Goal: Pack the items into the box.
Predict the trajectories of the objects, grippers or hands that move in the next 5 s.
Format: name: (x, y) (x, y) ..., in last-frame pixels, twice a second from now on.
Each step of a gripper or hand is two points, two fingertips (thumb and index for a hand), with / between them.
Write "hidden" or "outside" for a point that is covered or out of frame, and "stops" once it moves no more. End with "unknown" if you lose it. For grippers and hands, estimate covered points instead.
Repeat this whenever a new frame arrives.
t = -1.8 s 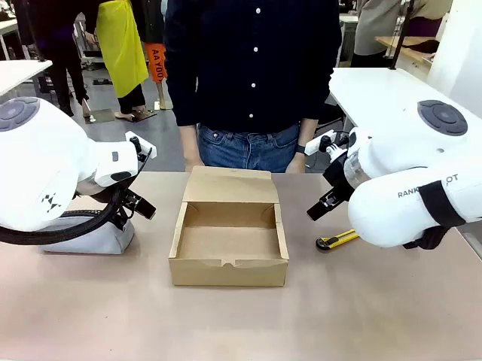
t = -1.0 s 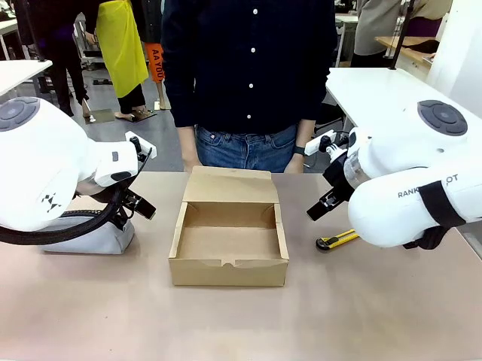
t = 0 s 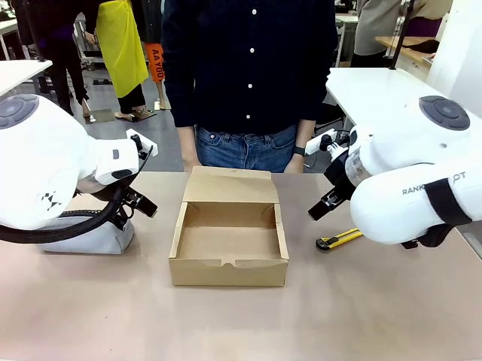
hand on the left: (201, 173)/(194, 184) (201, 173)/(194, 184) (206, 170)/(200, 182) (179, 161)/(158, 172) (140, 151)/(99, 161) (140, 150)/(100, 160) (140, 150)/(102, 160) (141, 151)/(103, 161) (142, 152)/(105, 162) (145, 154)/(109, 163) (148, 155)/(112, 165)
robot's left gripper: (152, 212)/(126, 195) (115, 175)/(86, 163) outside outside outside outside outside (10, 176)/(5, 163) (68, 182)/(74, 147) (73, 184)/(81, 148) (66, 196)/(79, 162)
robot's right gripper: (337, 196)/(313, 214) (386, 164)/(355, 171) outside outside outside stops

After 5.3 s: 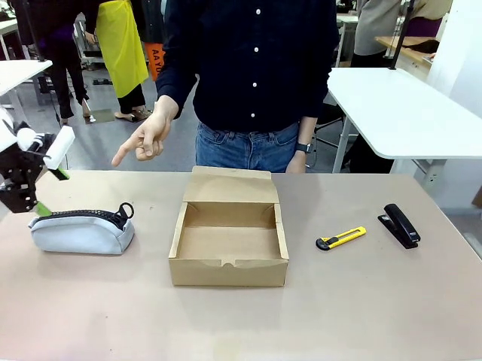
light blue zippered pencil case: (83, 232) (83, 232) (83, 232) (83, 232) (83, 232) (83, 231) (82, 229) (66, 212) (42, 184) (55, 197) (96, 198)
hand on the left: (149, 155)/(114, 165) (152, 156)/(117, 166) (154, 156)/(119, 167) (155, 157)/(121, 167) (156, 157)/(123, 167) (168, 159)/(148, 170) (194, 166)/(184, 178) outside outside outside outside
hand on the right: (286, 175)/(292, 187) (287, 175)/(293, 187) (289, 176)/(295, 187) (290, 176)/(296, 187) (292, 176)/(298, 187) (297, 175)/(303, 187) (290, 175)/(296, 187) (283, 176)/(289, 187) stops
robot's left gripper: (44, 213)/(64, 180) (43, 214)/(61, 185) (48, 214)/(62, 185) (61, 242)/(75, 214) (73, 240)/(81, 224) (77, 235)/(80, 228) (76, 228)/(77, 226) (68, 222)/(69, 220) (35, 189)/(36, 187) (49, 202)/(50, 200) (96, 202)/(97, 200)

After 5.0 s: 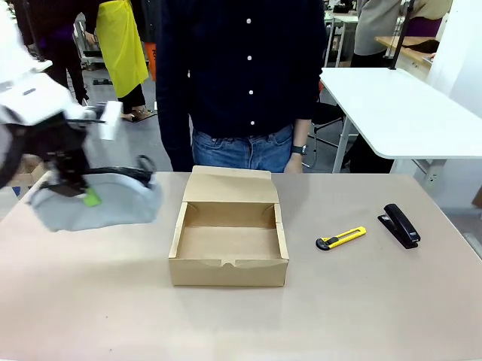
light blue zippered pencil case: (96, 198) (197, 197) (225, 213) (232, 231) (227, 240) stops
hand on the right: (282, 175)/(288, 187) (294, 175)/(299, 187) (298, 175)/(303, 187) (300, 175)/(304, 187) (300, 175)/(304, 187) (299, 175)/(304, 187) (298, 175)/(303, 187) (297, 174)/(302, 187) stops
robot's left gripper: (96, 202)/(97, 200) (204, 196)/(205, 194) (229, 210)/(229, 209) (227, 231)/(227, 229) (223, 242)/(224, 240) (223, 249)/(224, 230) (222, 250)/(224, 223) (221, 241)/(222, 214) (179, 183)/(185, 153) (45, 186)/(61, 169) outside

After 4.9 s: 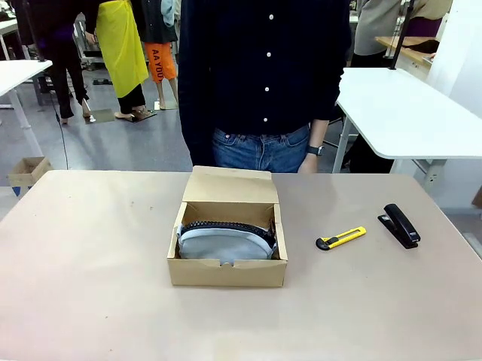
hand on the right: (297, 174)/(303, 187) (287, 165)/(288, 174) (283, 160)/(284, 168) (304, 174)/(321, 191) (311, 179)/(336, 200) (310, 178)/(336, 199) (309, 177)/(334, 198) (307, 175)/(333, 196) stops
robot's right gripper: outside outside outside outside outside outside (473, 203)/(471, 194) (387, 219)/(394, 245) (354, 218)/(367, 250) (363, 217)/(376, 250) (359, 220)/(371, 251)

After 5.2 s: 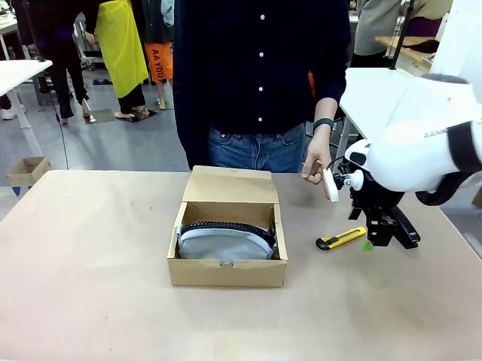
yellow and black utility knife: (341, 238) (341, 238) (341, 238) (341, 238) (343, 235) (349, 229) (355, 222) (358, 219) (347, 217) (294, 198) (232, 203)
hand on the right: (304, 177)/(329, 198) (303, 176)/(327, 197) (301, 175)/(325, 197) (300, 174)/(323, 196) (297, 173)/(317, 194) (293, 174)/(308, 191) (290, 175)/(299, 188) (287, 175)/(293, 186) (287, 175)/(293, 186) (289, 176)/(295, 187) (300, 175)/(305, 187)
robot's right gripper: (353, 220)/(364, 249) (343, 222)/(355, 249) (345, 220)/(356, 246) (347, 235)/(350, 242) (345, 234)/(349, 242) (345, 234)/(349, 241) (353, 227)/(356, 234) (365, 220)/(366, 227) (363, 222)/(364, 229) (301, 198)/(302, 206) (236, 203)/(235, 210)

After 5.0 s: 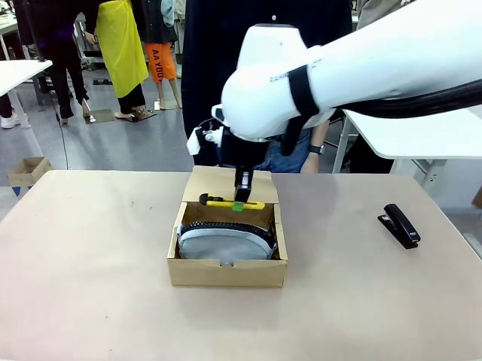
hand on the right: (300, 175)/(305, 187) (305, 175)/(309, 187) (298, 176)/(303, 188) (289, 176)/(294, 188) (288, 176)/(293, 188) (288, 176)/(293, 188) (289, 176)/(294, 188) (289, 176)/(294, 188) (288, 175)/(293, 187) (288, 150)/(291, 163) (288, 112)/(288, 128)
robot's right gripper: (236, 203)/(235, 210) (230, 207)/(230, 214) (233, 196)/(232, 218) (234, 198)/(234, 218) (238, 193)/(237, 215) (282, 185)/(270, 193) (378, 197)/(370, 182) (467, 189)/(480, 163) (458, 189)/(469, 163) stops

